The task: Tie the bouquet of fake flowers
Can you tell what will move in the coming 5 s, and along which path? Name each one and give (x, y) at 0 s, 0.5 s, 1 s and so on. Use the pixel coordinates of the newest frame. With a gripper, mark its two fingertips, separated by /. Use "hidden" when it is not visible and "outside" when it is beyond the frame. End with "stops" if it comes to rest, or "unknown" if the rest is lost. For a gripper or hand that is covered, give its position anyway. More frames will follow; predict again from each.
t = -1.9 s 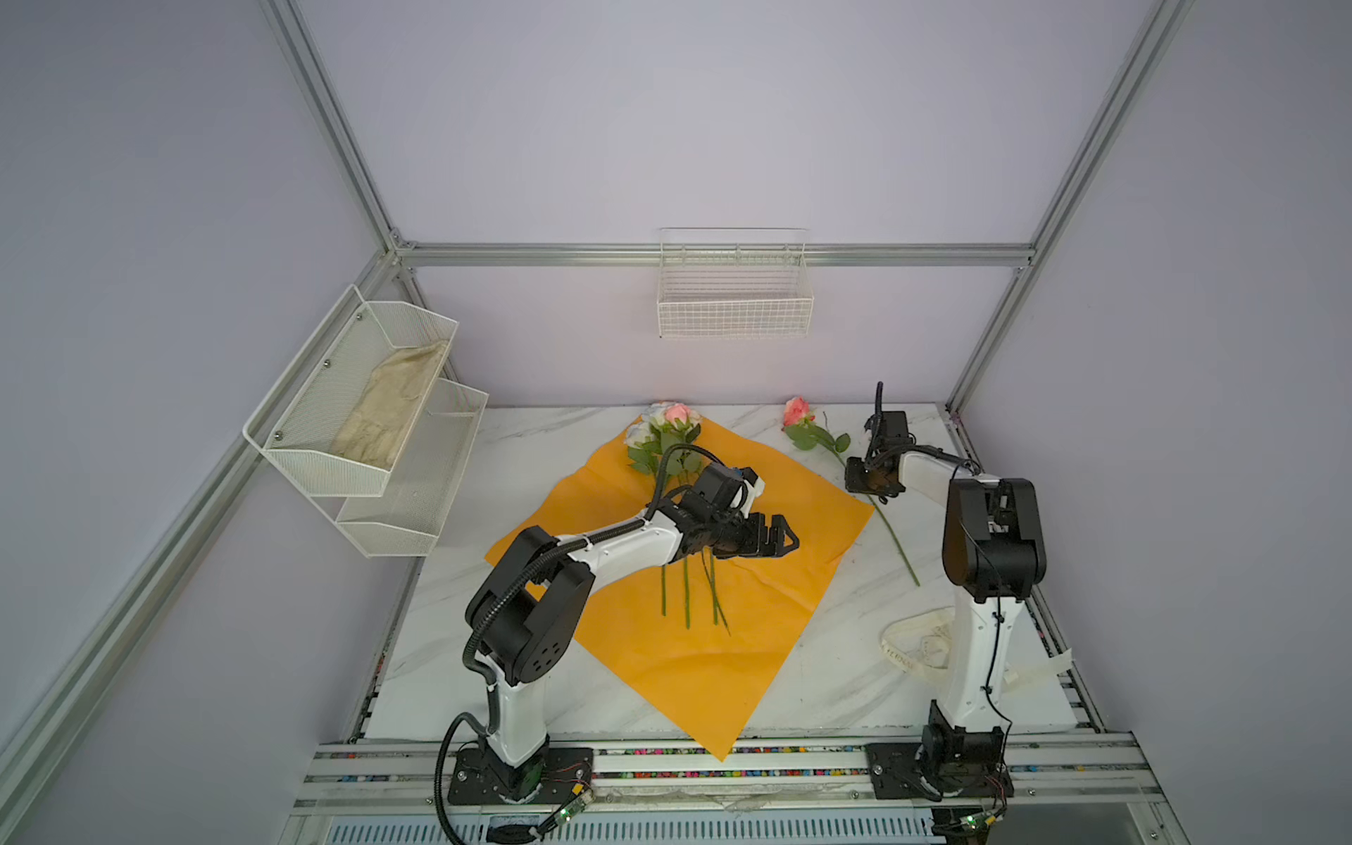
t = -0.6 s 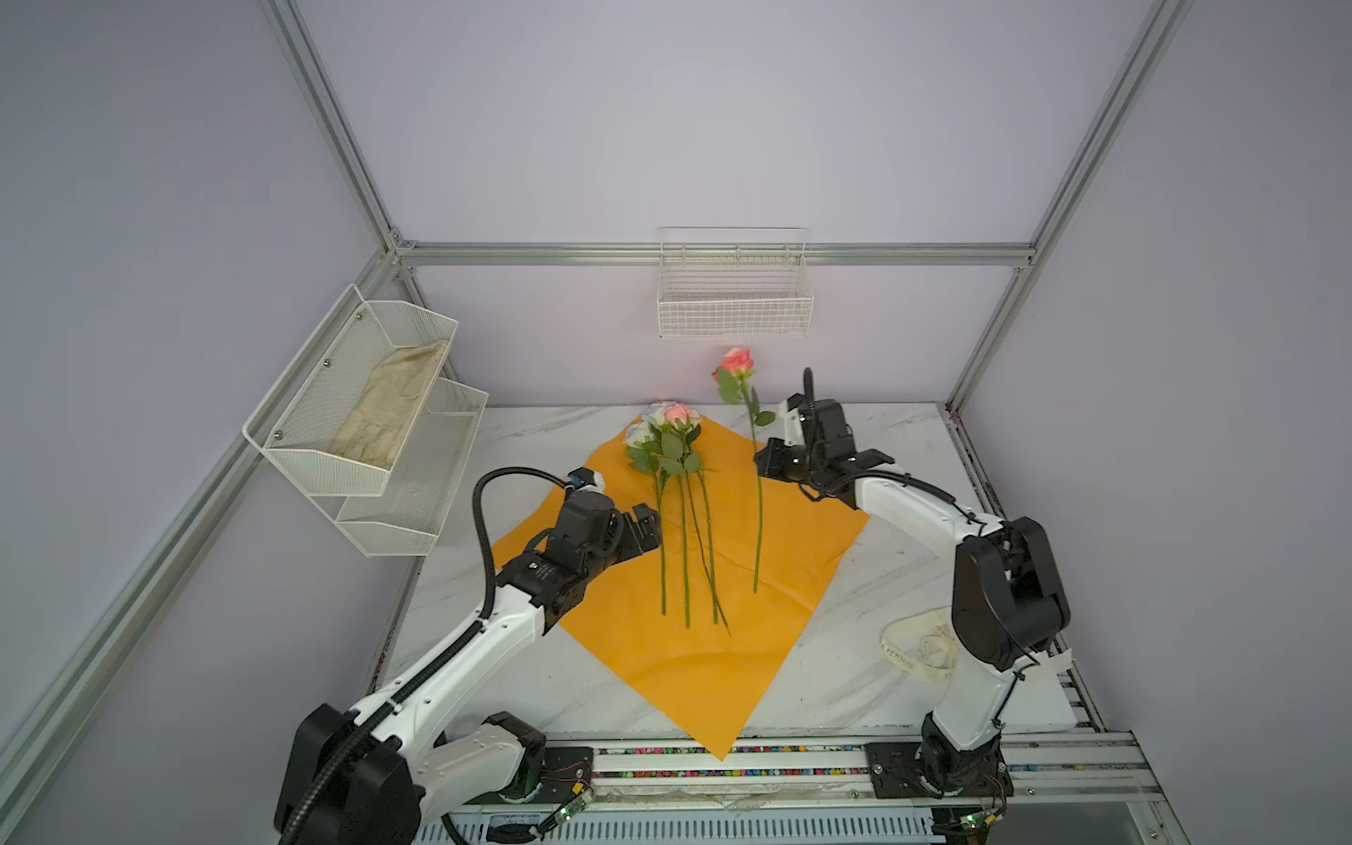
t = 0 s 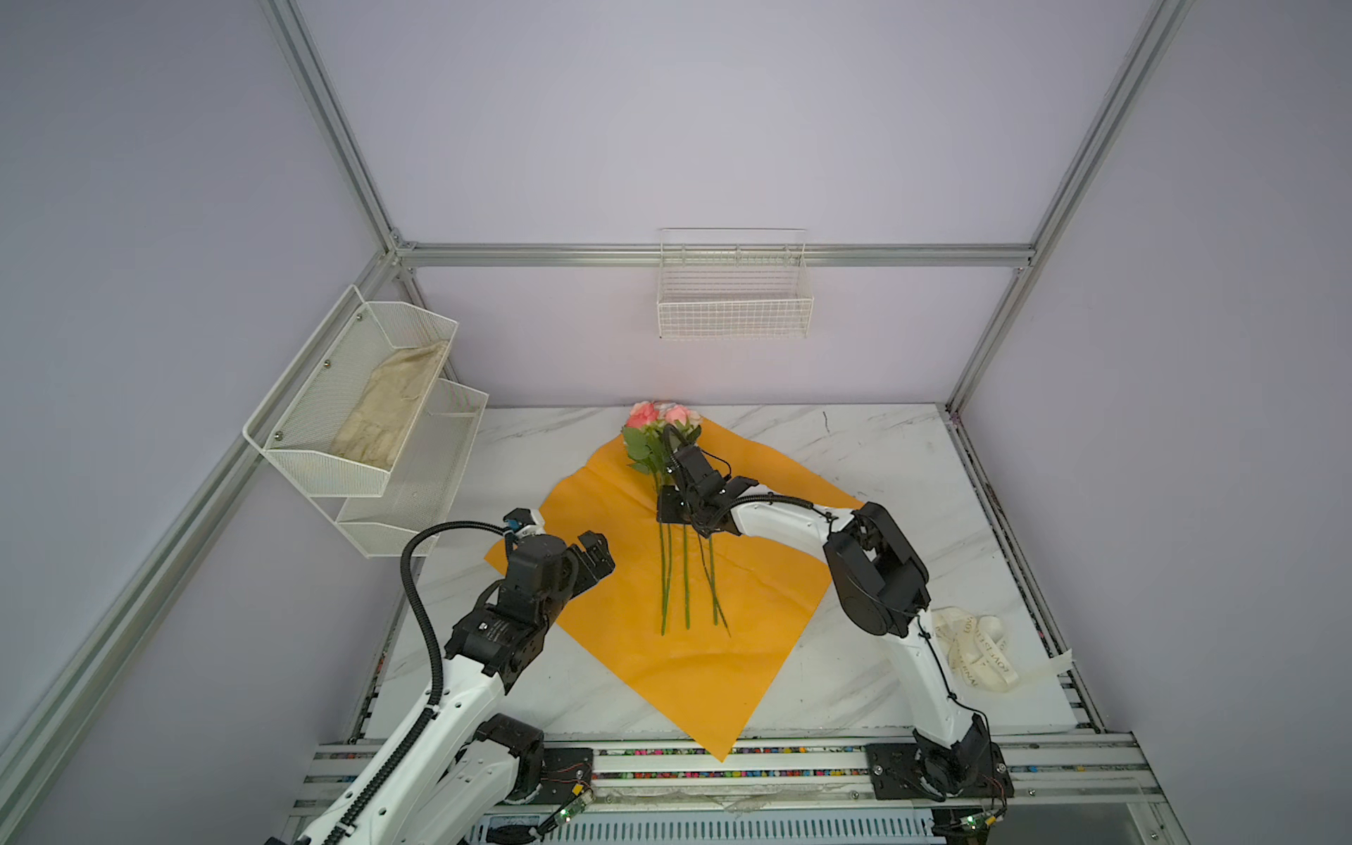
orange wrapping paper: (689, 566) (689, 566) (689, 566) (689, 566) (687, 560) (685, 552) (684, 547) stops
robot's left gripper: (558, 567)/(604, 539) (564, 570)/(610, 543) (580, 572)/(625, 550) (611, 605)/(652, 586) (608, 612)/(648, 592) (605, 615)/(646, 595) (611, 616)/(650, 599) (641, 631)/(655, 623) (657, 640)/(667, 635) (657, 630)/(667, 625) (653, 630)/(665, 624)
robot's right gripper: (664, 506)/(665, 506) (664, 516)/(675, 517) (699, 521)/(717, 524) (729, 665)/(749, 671) (737, 693)/(761, 700) (714, 673)/(741, 680) (696, 620)/(723, 629) (697, 614)/(724, 623) (699, 608)/(725, 617) (718, 586)/(732, 588) (719, 626)/(722, 627)

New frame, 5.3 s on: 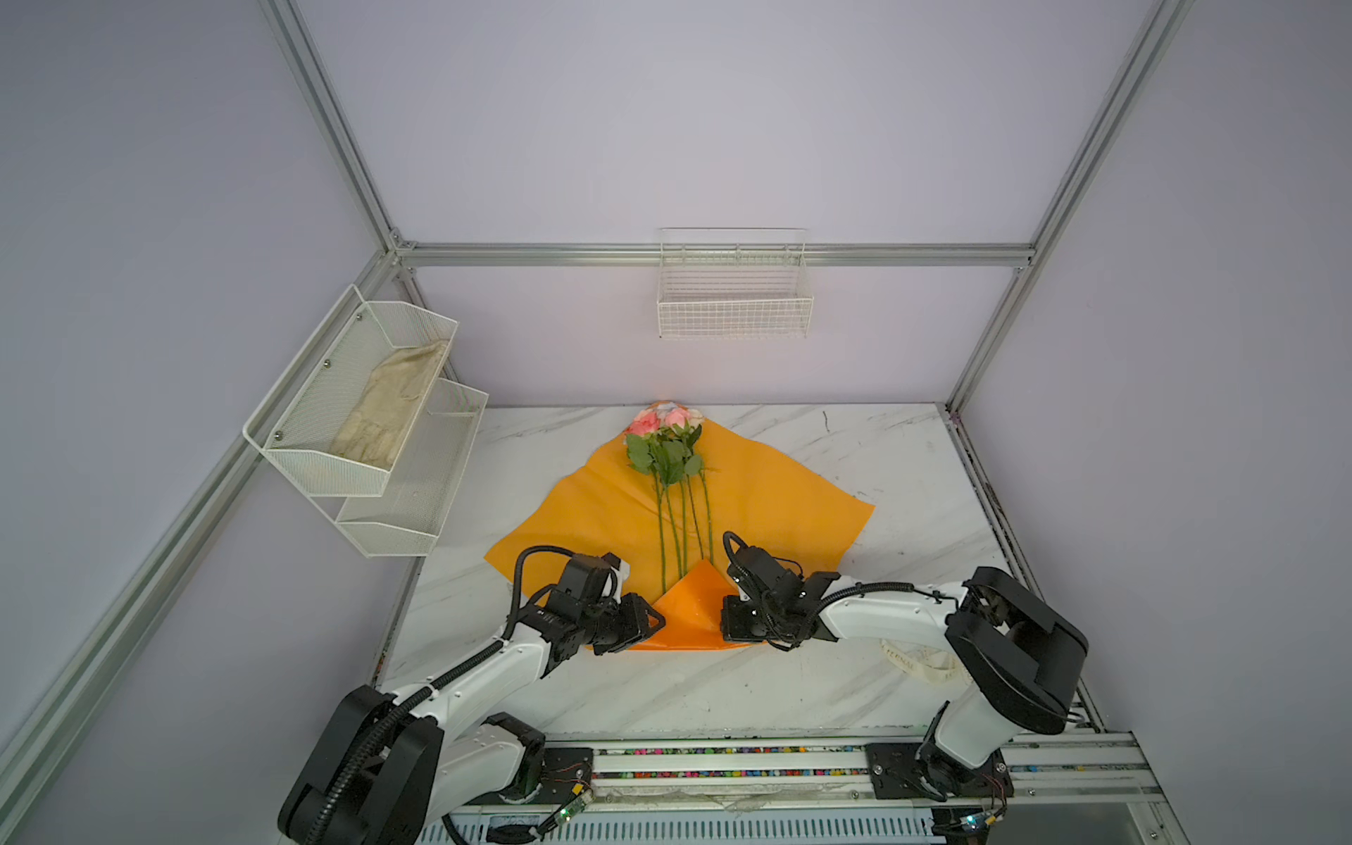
orange wrapping paper: (682, 537) (682, 537) (682, 537) (682, 537) (682, 537) (682, 537) (682, 537) (684, 537) (691, 530) (693, 530) (713, 529)
robot's left gripper: (651, 630)/(664, 623) (637, 640)/(648, 634) (636, 642)/(647, 636) (636, 641)/(647, 636) (609, 629)/(626, 620) (564, 630)/(584, 609) (566, 629)/(587, 603) (579, 617)/(600, 590) (596, 580)/(611, 557) (609, 580)/(617, 572) (644, 562)/(648, 561)
robot's right gripper: (722, 626)/(725, 626) (708, 610)/(712, 610) (662, 639)/(664, 639) stops

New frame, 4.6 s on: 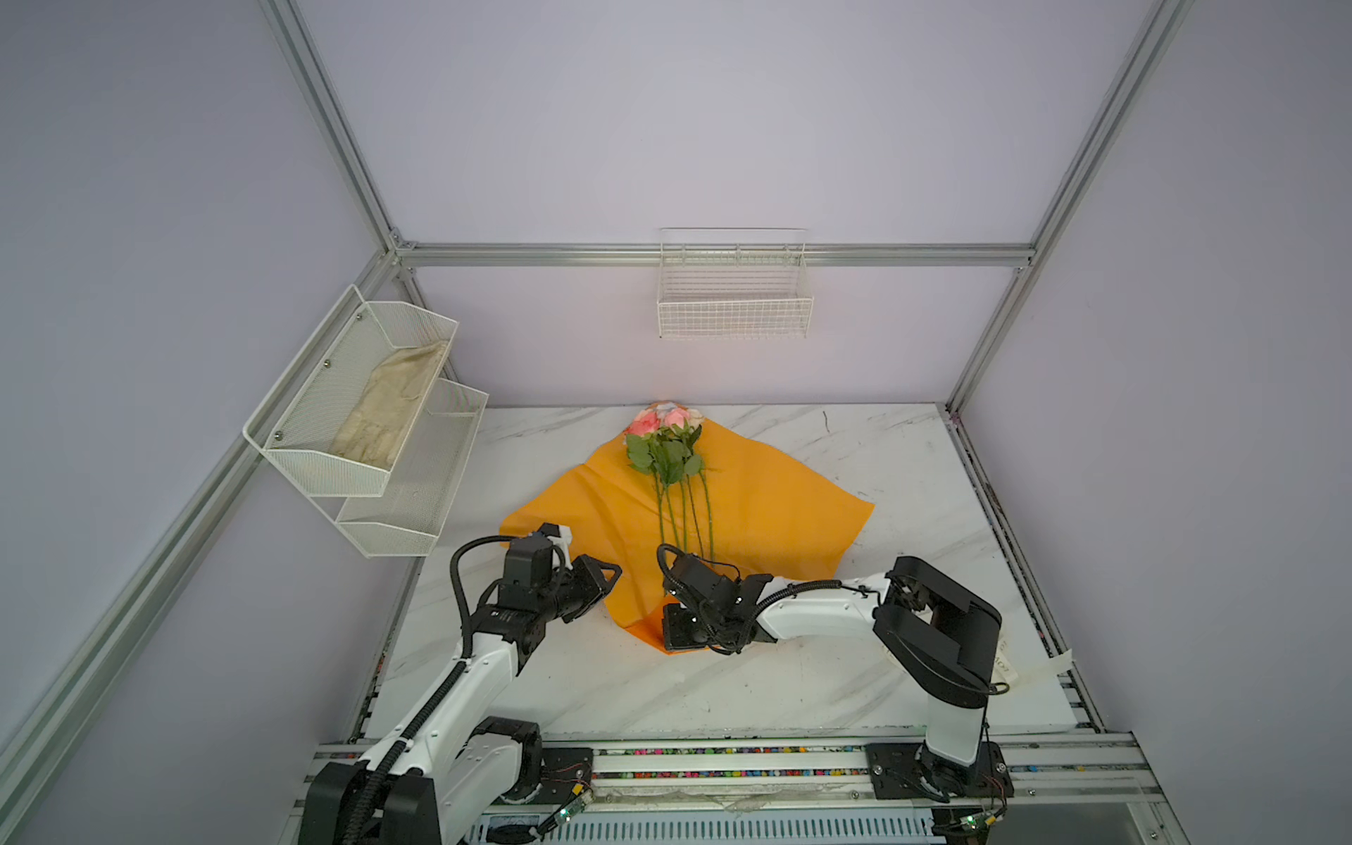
orange wrapping paper: (693, 530) (717, 528) (724, 530) stops
robot's left gripper: (614, 576)/(621, 570) (648, 561)/(653, 559) (668, 555)/(672, 553) (674, 559)/(678, 558) (674, 559)/(680, 557) (657, 553)/(689, 544) (621, 522)/(652, 509) (652, 531)/(667, 519) (649, 543)/(664, 531) (637, 532)/(651, 522) (632, 510)/(647, 501)
robot's right gripper: (666, 634)/(668, 634) (666, 633)/(669, 633) (687, 618)/(694, 619) (673, 589)/(693, 593) (662, 589)/(676, 591) (686, 595)/(689, 596) (699, 601)/(701, 601) stops

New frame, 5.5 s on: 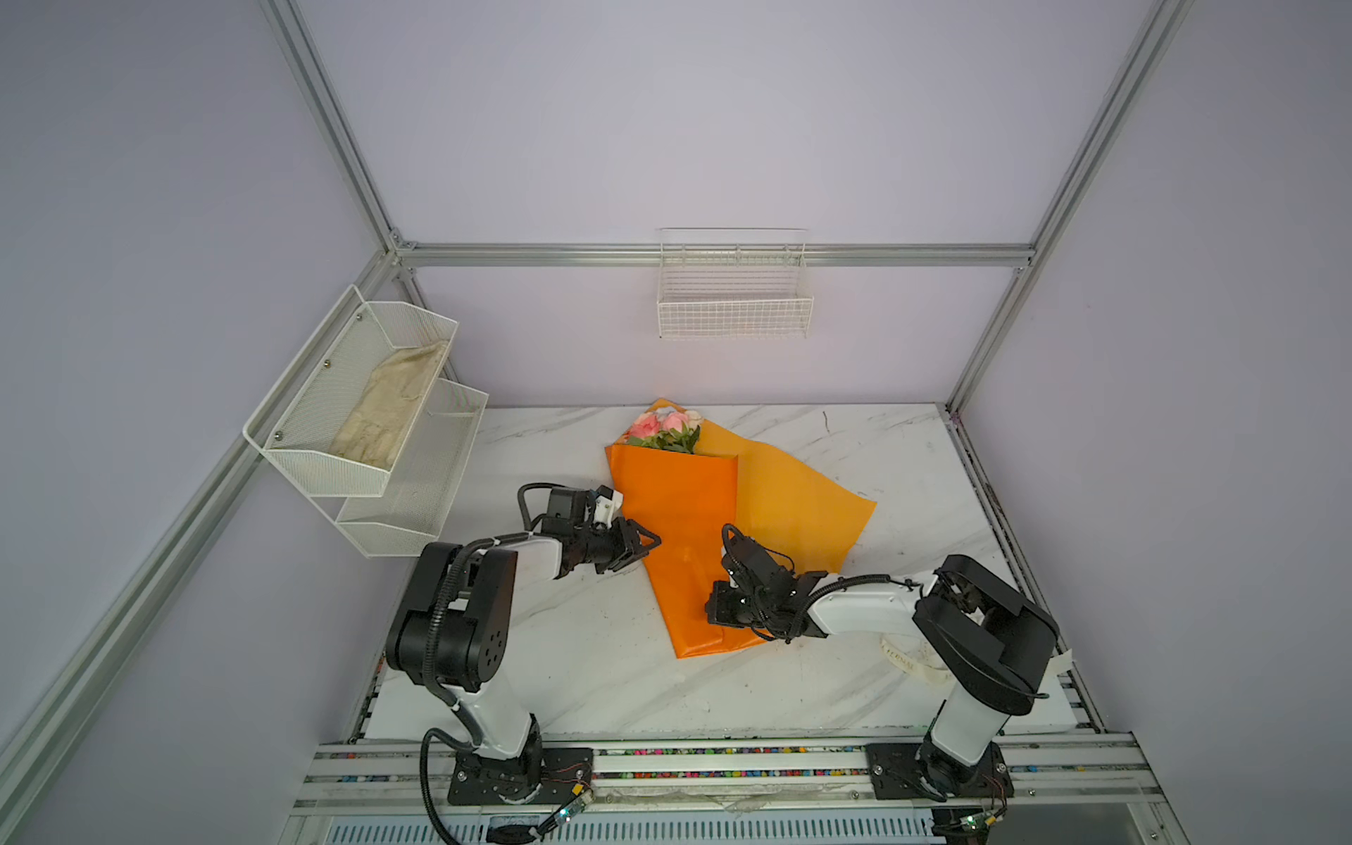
robot's left gripper: (649, 550)/(660, 541) (638, 551)/(650, 543) (625, 511)/(640, 501) (605, 475)/(620, 462) (598, 459)/(615, 445) (612, 455)/(631, 442) (705, 593)/(719, 589) (726, 621)/(737, 619) (730, 630)/(740, 627) (731, 638)/(735, 637) (733, 639)/(736, 638)
robot's right gripper: (707, 607)/(708, 607) (709, 605)/(709, 605) (710, 604)/(710, 604) (710, 604)/(711, 604) (710, 604)/(711, 604) (708, 597)/(720, 599) (741, 573)/(758, 580) (798, 570)/(810, 578) (820, 571)/(832, 580) (825, 560)/(840, 574) (819, 549)/(826, 557)

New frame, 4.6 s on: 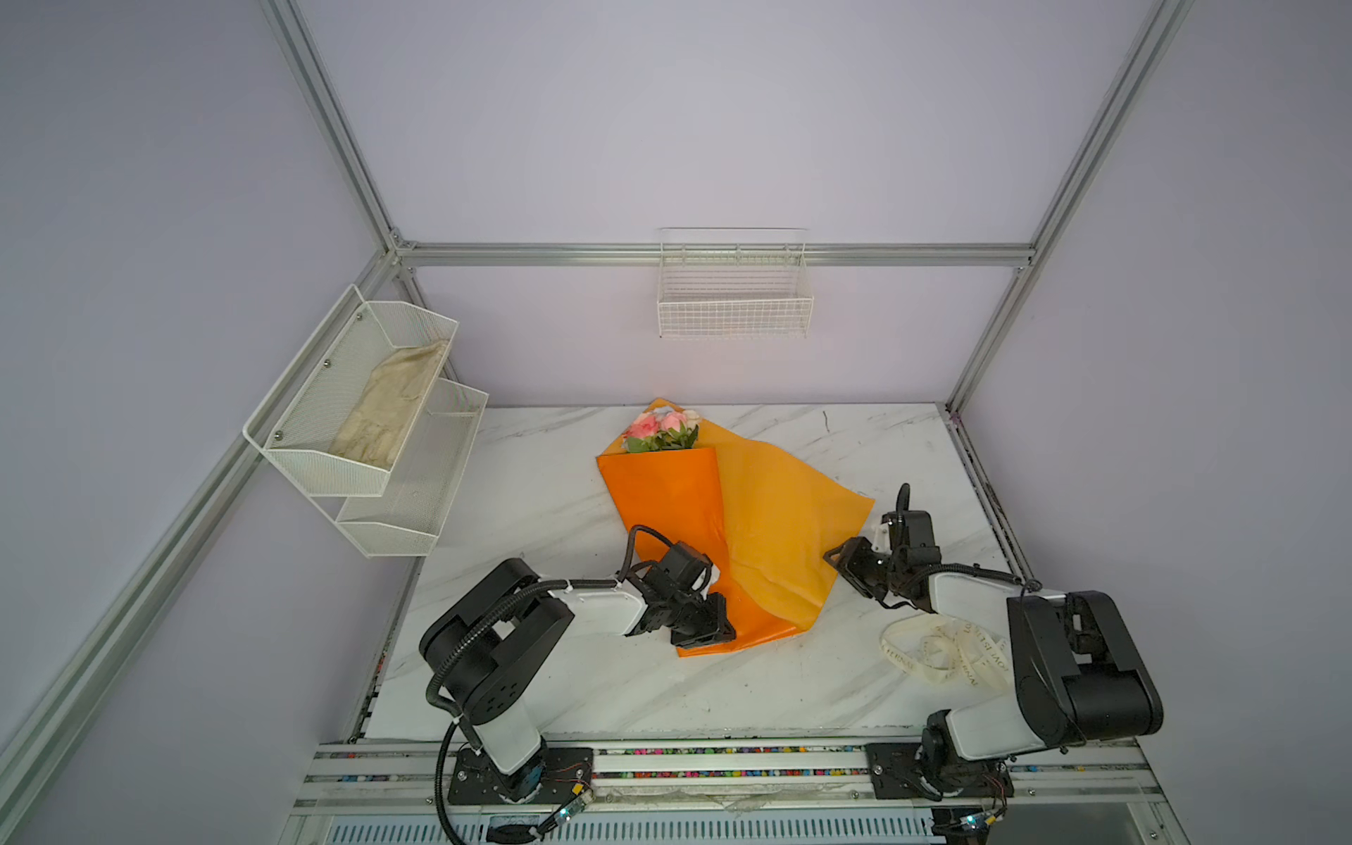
orange wrapping paper: (727, 528) (723, 524) (719, 521) (715, 518) (711, 516) (699, 517) (685, 520) (672, 522) stops
robot's left gripper: (732, 638)/(735, 637) (733, 639)/(736, 638) (733, 639)/(736, 638) (733, 639)/(736, 638) (733, 639)/(736, 638) (727, 637)/(729, 636) (715, 637)/(717, 637) (700, 637)/(704, 636) (665, 613)/(681, 608) (657, 617)/(677, 608) (665, 627)/(673, 623)
robot's right gripper: (826, 556)/(840, 570) (818, 547)/(823, 553) (814, 527)/(819, 533) (803, 547)/(811, 558) (781, 528)/(781, 529) (730, 520)/(730, 520) (692, 530)/(692, 530) (670, 543)/(670, 543) (650, 541)/(650, 541) stops

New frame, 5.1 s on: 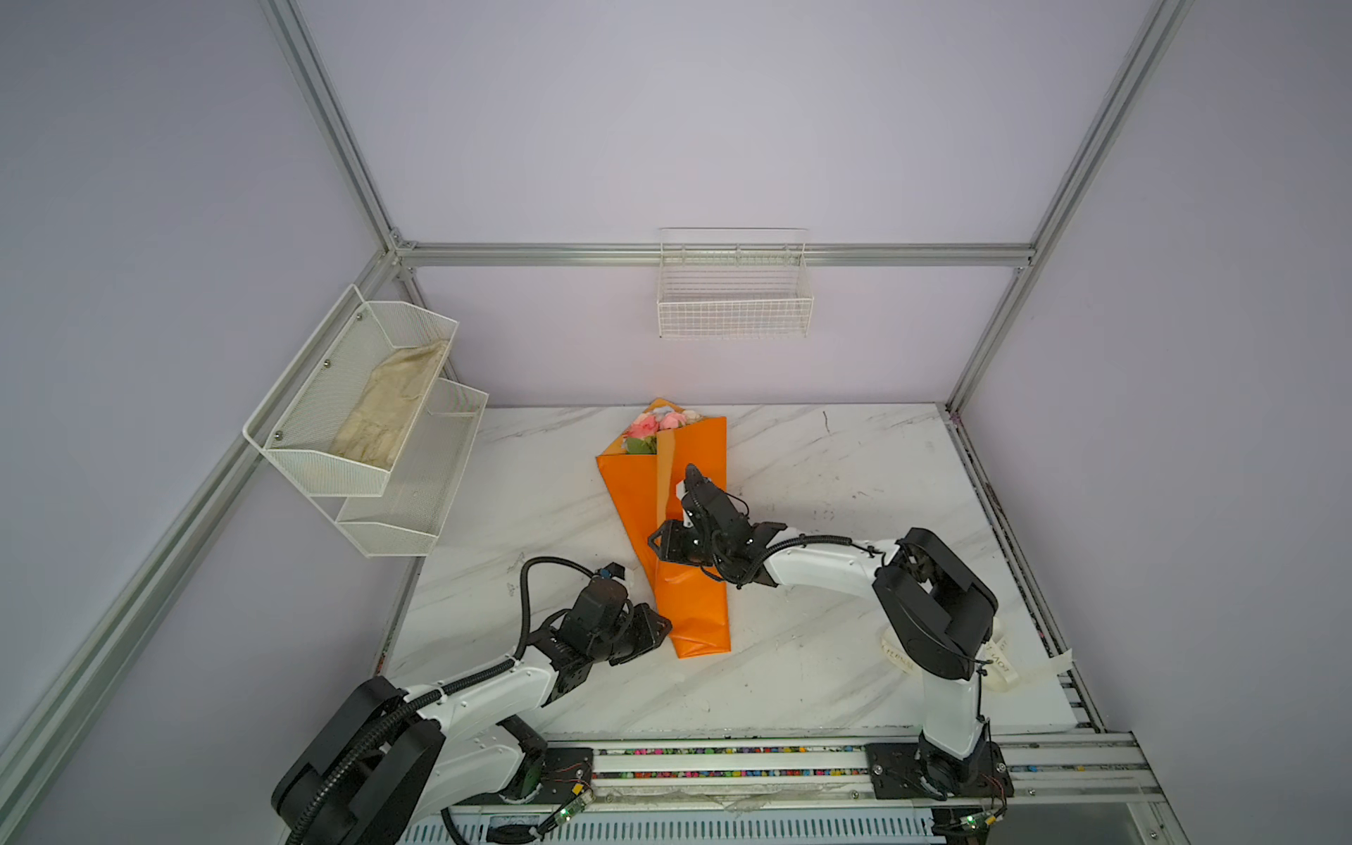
robot's left gripper: (664, 629)/(670, 626) (663, 633)/(668, 630) (668, 632)/(672, 630) (668, 632)/(673, 630) (665, 636)/(671, 633) (667, 600)/(676, 596) (706, 576)/(716, 572) (721, 608)/(729, 606) (703, 630)/(711, 628) stops
robot's right gripper: (650, 539)/(663, 542) (707, 508)/(727, 514) (707, 576)/(712, 578) (712, 559)/(719, 562) (711, 550)/(714, 552) (713, 550)/(716, 552) (714, 549)/(718, 552) (713, 546)/(719, 548) (714, 519)/(719, 521) (712, 519)/(714, 520) (722, 521)/(724, 522)

